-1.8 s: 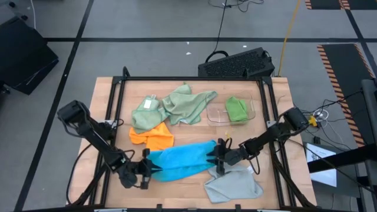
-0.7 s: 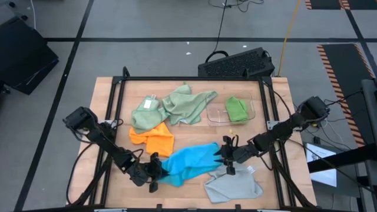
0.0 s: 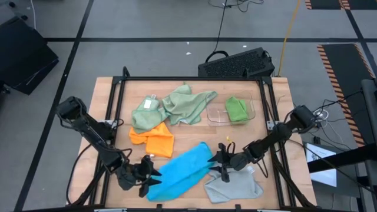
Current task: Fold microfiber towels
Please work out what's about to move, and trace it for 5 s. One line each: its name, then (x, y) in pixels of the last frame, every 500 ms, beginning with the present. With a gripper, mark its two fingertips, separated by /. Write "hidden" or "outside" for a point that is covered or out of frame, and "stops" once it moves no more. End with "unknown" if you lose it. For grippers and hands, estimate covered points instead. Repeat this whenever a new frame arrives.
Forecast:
robot's left gripper: (161, 176)/(161, 183) (155, 191)/(153, 199) (153, 194)/(152, 203) (149, 198)/(149, 200) (153, 191)/(153, 191) (160, 181)/(160, 181) (162, 178)/(162, 178) (163, 180)/(163, 180) (164, 175)/(165, 183) (163, 179)/(163, 179) (157, 171)/(157, 171)
robot's right gripper: (208, 168)/(208, 162) (204, 169)/(204, 163) (204, 170)/(204, 164) (204, 170)/(204, 163) (201, 168)/(201, 161) (173, 183)/(172, 175) (166, 188)/(165, 179) (163, 179)/(163, 178) (163, 178)/(163, 178) (172, 180)/(172, 175) (206, 169)/(204, 162)

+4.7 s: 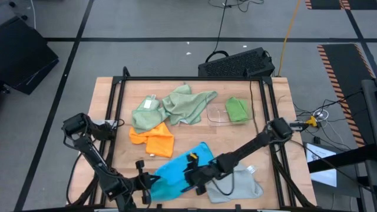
blue microfiber towel: (181, 173) (180, 173) (180, 173) (179, 172) (180, 167) (180, 162) (184, 158) (191, 158) (195, 160) (196, 153) (193, 169)
robot's left gripper: (161, 176)/(161, 177) (157, 168)/(157, 169) (157, 168)/(157, 168) (157, 168)/(157, 168) (158, 164)/(158, 165) (156, 146)/(156, 146) (172, 139)/(172, 139) (179, 146)/(179, 146) (173, 152)/(173, 152) (166, 135)/(166, 135) (177, 163)/(177, 163)
robot's right gripper: (185, 178)/(184, 171) (216, 163)/(214, 157) (215, 162)/(213, 156) (214, 162)/(213, 160) (212, 160)/(212, 160) (213, 145)/(213, 145) (214, 133)/(214, 133) (216, 137)/(216, 137) (221, 144)/(221, 144) (219, 134)/(219, 134) (214, 145)/(214, 145)

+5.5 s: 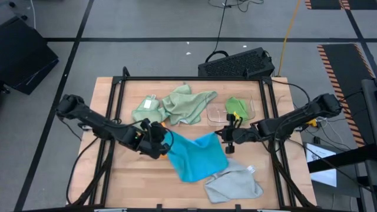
blue microfiber towel: (195, 155) (190, 158) (190, 153) (190, 153) (189, 153) (189, 153) (189, 153) (189, 153) (188, 153) stops
robot's left gripper: (167, 132)/(167, 132) (156, 144)/(156, 144) (154, 127)/(154, 127) (156, 135)/(157, 136) (160, 133)/(163, 140) (175, 151)/(176, 156) (180, 153)/(182, 160) (175, 154)/(179, 160) (176, 164)/(176, 164) (161, 174)/(161, 175) (156, 176)/(158, 184)
robot's right gripper: (215, 132)/(215, 132) (213, 135)/(213, 135) (213, 122)/(213, 122) (214, 128)/(214, 128) (212, 126)/(213, 121) (212, 133)/(213, 128) (212, 134)/(213, 129) (212, 134)/(213, 129) (212, 135)/(213, 130) (213, 142)/(213, 137) (214, 145)/(214, 140)

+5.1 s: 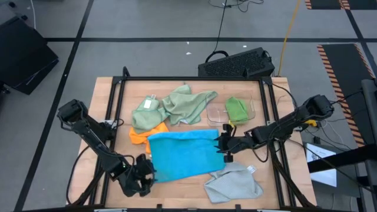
robot's left gripper: (157, 172)/(158, 180) (150, 135)/(153, 143) (147, 133)/(148, 137) (150, 136)/(150, 137) (149, 137)/(149, 137) (149, 137)/(149, 137) (149, 137)/(149, 137) (149, 137)/(150, 137) (152, 144)/(152, 144) (157, 164)/(157, 164) (156, 172)/(156, 172)
robot's right gripper: (214, 145)/(214, 140) (214, 145)/(214, 140) (214, 145)/(214, 140) (215, 143)/(214, 138) (216, 142)/(215, 138) (216, 141)/(214, 137) (216, 139)/(216, 137) (214, 139)/(214, 139) (217, 144)/(217, 143) (221, 154)/(221, 154) (223, 160)/(223, 160)

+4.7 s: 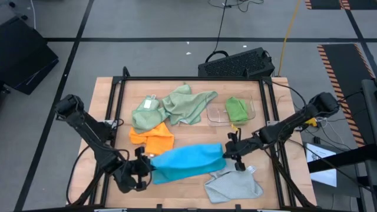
robot's left gripper: (156, 169)/(156, 169) (157, 176)/(157, 176) (156, 176)/(156, 177) (155, 175)/(155, 181) (157, 165)/(158, 175) (153, 177)/(153, 185) (154, 182)/(154, 182) (152, 186)/(152, 191) (153, 162)/(155, 170) (150, 160)/(153, 168) (151, 164)/(153, 169)
robot's right gripper: (223, 157)/(223, 157) (224, 164)/(224, 164) (225, 167)/(224, 164) (223, 166)/(222, 161) (212, 159)/(211, 153) (208, 161)/(207, 156) (208, 161)/(207, 156) (207, 159)/(207, 154) (203, 158)/(204, 153) (199, 162)/(199, 158) (198, 162)/(198, 157)

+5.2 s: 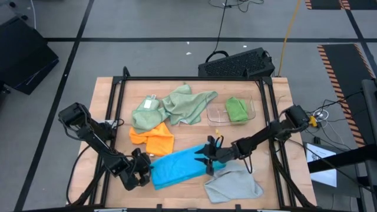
blue microfiber towel: (186, 165) (186, 169) (186, 169) (186, 170) (186, 170) (186, 170) (186, 170) (189, 167) (194, 162) (199, 157) (202, 155)
robot's left gripper: (152, 166)/(152, 168) (152, 174)/(152, 176) (152, 174)/(153, 183) (152, 177)/(153, 185) (139, 172)/(140, 179) (139, 171)/(140, 177) (140, 170)/(141, 176) (144, 166)/(145, 172) (151, 149)/(155, 159) (167, 147)/(172, 160) (182, 142)/(185, 151)
robot's right gripper: (194, 158)/(195, 153) (191, 152)/(192, 147) (196, 161)/(197, 156) (179, 165)/(178, 157) (157, 169)/(156, 161) (152, 173)/(150, 166) (155, 173)/(154, 169) (157, 167)/(157, 167) (166, 152)/(166, 152) (181, 146)/(181, 146) (188, 141)/(188, 141)

